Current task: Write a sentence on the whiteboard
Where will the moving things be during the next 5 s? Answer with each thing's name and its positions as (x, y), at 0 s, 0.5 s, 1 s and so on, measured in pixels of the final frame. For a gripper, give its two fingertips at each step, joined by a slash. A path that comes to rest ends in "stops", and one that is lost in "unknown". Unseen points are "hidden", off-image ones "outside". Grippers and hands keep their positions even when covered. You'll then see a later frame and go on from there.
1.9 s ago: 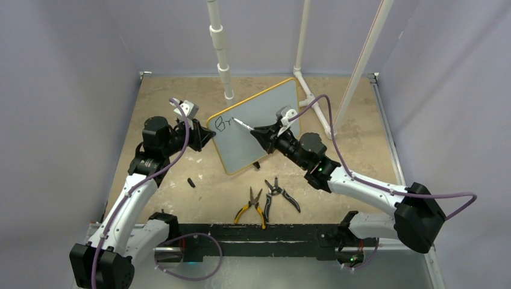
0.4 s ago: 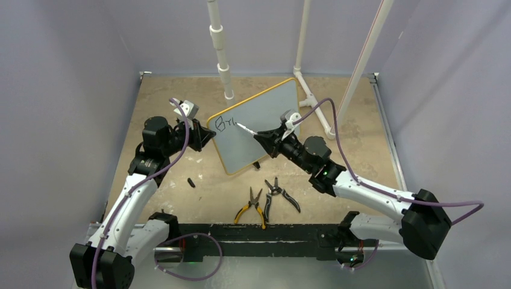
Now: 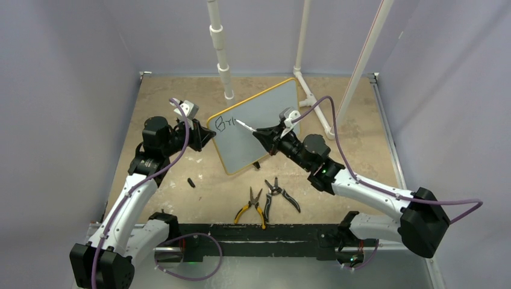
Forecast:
robot's left gripper: (213, 131)/(215, 132) (213, 131)/(215, 132) (213, 131)/(215, 132) (213, 131)/(215, 132) (203, 130)/(217, 138) (207, 106)/(221, 116) (221, 106)/(229, 114) (227, 109)/(229, 111) stops

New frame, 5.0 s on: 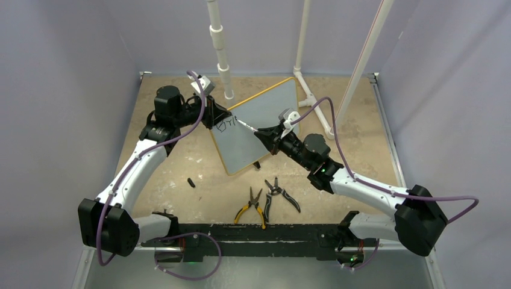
white marker: (250, 128) (250, 128) (250, 126) (251, 124) (251, 125) (253, 132) (252, 134) (255, 128) (262, 125) (260, 125) (256, 122)
robot's right gripper: (256, 131)/(257, 129) (256, 131)/(258, 130) (258, 129)/(259, 128) (256, 127)/(258, 126) (257, 129)/(258, 127) (258, 135)/(260, 133) (257, 136)/(258, 135) (261, 131)/(262, 130) (268, 128)/(269, 127) (266, 128)/(267, 127) (262, 125)/(264, 124)

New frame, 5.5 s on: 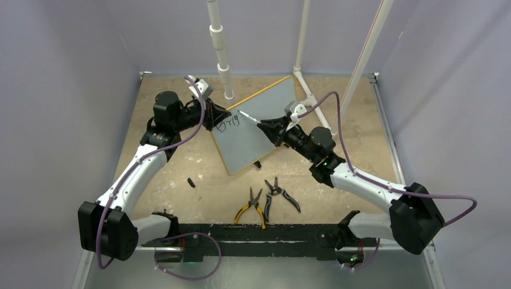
white marker: (252, 119) (253, 124) (255, 128) (254, 126) (254, 125) (254, 123) (257, 123) (259, 128) (260, 127) (260, 124) (259, 122)
robot's right gripper: (258, 122)/(259, 121) (259, 127)/(260, 126) (261, 131)/(262, 130) (260, 129)/(261, 128) (260, 128)/(261, 127) (261, 126)/(262, 125) (262, 125)/(263, 124) (264, 131)/(265, 130) (267, 128)/(268, 127) (265, 128)/(266, 127) (264, 125)/(265, 124)

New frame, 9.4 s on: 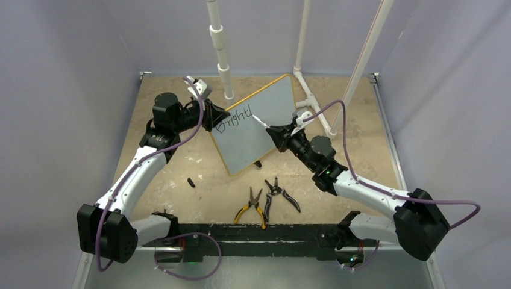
white marker: (263, 124) (263, 122) (263, 120) (263, 119) (263, 120) (264, 119) (266, 121) (269, 123) (276, 122) (276, 120) (274, 117)
robot's left gripper: (228, 111)/(229, 112) (228, 111)/(229, 112) (228, 111)/(229, 112) (228, 111)/(229, 112) (228, 111)/(229, 112) (227, 111)/(229, 112) (227, 111)/(229, 112) (227, 111)/(229, 112) (218, 101)/(231, 111) (233, 86)/(247, 98) (245, 93)/(252, 99)
robot's right gripper: (268, 127)/(269, 126) (268, 126)/(269, 125) (268, 125)/(269, 124) (268, 123)/(269, 123) (268, 123)/(270, 123) (269, 123)/(271, 122) (271, 125)/(272, 125) (273, 128)/(274, 127) (276, 129)/(277, 128) (285, 115)/(286, 114) (278, 119)/(280, 118)

